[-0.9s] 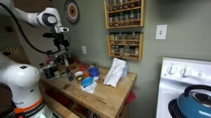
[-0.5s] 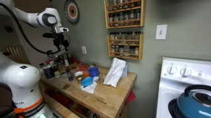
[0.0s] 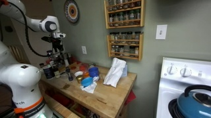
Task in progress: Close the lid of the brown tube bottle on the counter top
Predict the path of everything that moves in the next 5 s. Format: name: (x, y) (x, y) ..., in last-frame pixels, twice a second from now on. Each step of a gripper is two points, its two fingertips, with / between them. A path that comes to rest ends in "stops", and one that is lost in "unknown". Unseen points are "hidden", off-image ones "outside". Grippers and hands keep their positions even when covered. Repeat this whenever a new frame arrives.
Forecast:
gripper: (62, 55)/(57, 53) (58, 58)/(56, 56) (58, 59)/(56, 56) (56, 61)/(55, 59) (53, 62)/(53, 62) (51, 63)/(51, 63) (51, 64)/(51, 64) (51, 64)/(51, 64) (50, 64)/(50, 64) stops

